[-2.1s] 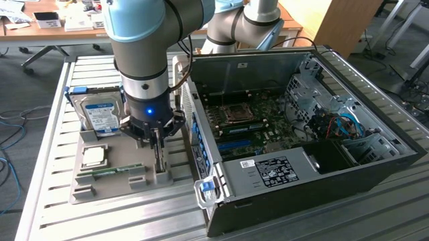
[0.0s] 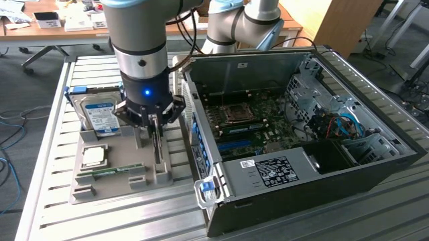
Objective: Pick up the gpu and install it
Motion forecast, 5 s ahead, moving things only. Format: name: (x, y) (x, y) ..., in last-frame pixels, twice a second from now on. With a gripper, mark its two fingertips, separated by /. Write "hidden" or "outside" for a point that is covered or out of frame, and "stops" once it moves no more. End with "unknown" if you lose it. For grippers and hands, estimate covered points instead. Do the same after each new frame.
graphics card: (157, 137) (156, 133) (155, 127) (154, 121) (153, 115) (153, 110) (152, 106) (151, 100) (151, 94) (150, 90) (150, 89)
gripper: (160, 134)/(151, 135) (159, 128)/(151, 129) (158, 123)/(150, 124) (158, 117)/(149, 118) (157, 111)/(148, 112) (157, 107)/(147, 108) (156, 102)/(147, 103) (156, 96)/(146, 97) (155, 91)/(145, 92) (155, 87)/(144, 88) (155, 87)/(144, 88)

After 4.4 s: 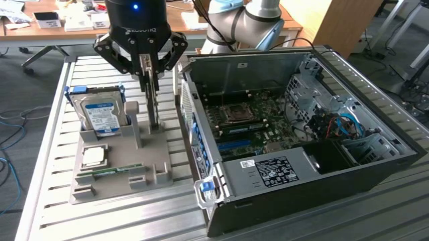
graphics card: (150, 90) (150, 89) (150, 88) (149, 86) (151, 86) (152, 86) (154, 85) (158, 84) (164, 84) (170, 84) (176, 83)
gripper: (155, 88)/(145, 89) (155, 87)/(144, 88) (154, 87)/(144, 88) (154, 85)/(144, 85) (154, 84)/(144, 85) (155, 84)/(145, 85) (158, 84)/(148, 84) (163, 83)/(153, 84) (169, 82)/(159, 83) (174, 82)/(164, 82) (180, 81)/(170, 82)

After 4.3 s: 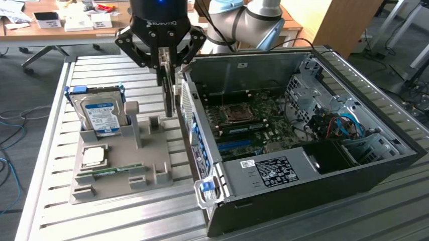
graphics card: (168, 84) (173, 83) (179, 83) (185, 82) (192, 82) (200, 81) (206, 81) (213, 80) (217, 80) (221, 80) (222, 80)
gripper: (172, 82)/(162, 83) (178, 81)/(168, 82) (183, 81)/(173, 81) (189, 80)/(179, 81) (195, 79)/(185, 80) (201, 79)/(192, 79) (208, 78)/(199, 79) (214, 77)/(205, 78) (218, 77)/(210, 78) (222, 77)/(213, 77) (222, 77)/(213, 77)

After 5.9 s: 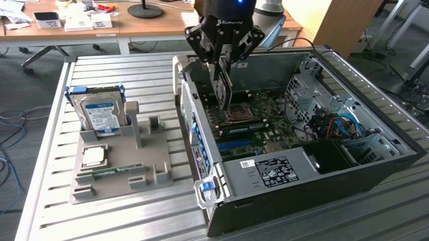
graphics card: (224, 80) (227, 79) (231, 79) (235, 78) (239, 78) (243, 78) (247, 78) (252, 77) (256, 77) stops
gripper: (223, 77)/(214, 77) (226, 76)/(217, 77) (230, 76)/(221, 77) (235, 75)/(226, 76) (240, 75)/(231, 76) (244, 75)/(235, 75) (248, 74)/(240, 75) (252, 74)/(244, 74) (255, 74)/(247, 74) stops

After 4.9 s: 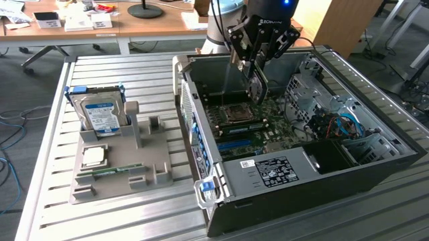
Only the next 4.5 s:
graphics card: (257, 77) (257, 77) (258, 77) (261, 77) (263, 77) (266, 76) (267, 76) (268, 76) (270, 76) (273, 76)
gripper: (256, 73)/(248, 74) (256, 73)/(248, 74) (258, 73)/(250, 74) (261, 73)/(253, 73) (265, 73)/(257, 73) (266, 72)/(258, 73) (266, 72)/(258, 73) (266, 72)/(258, 73) (268, 72)/(261, 73) (272, 72)/(264, 72)

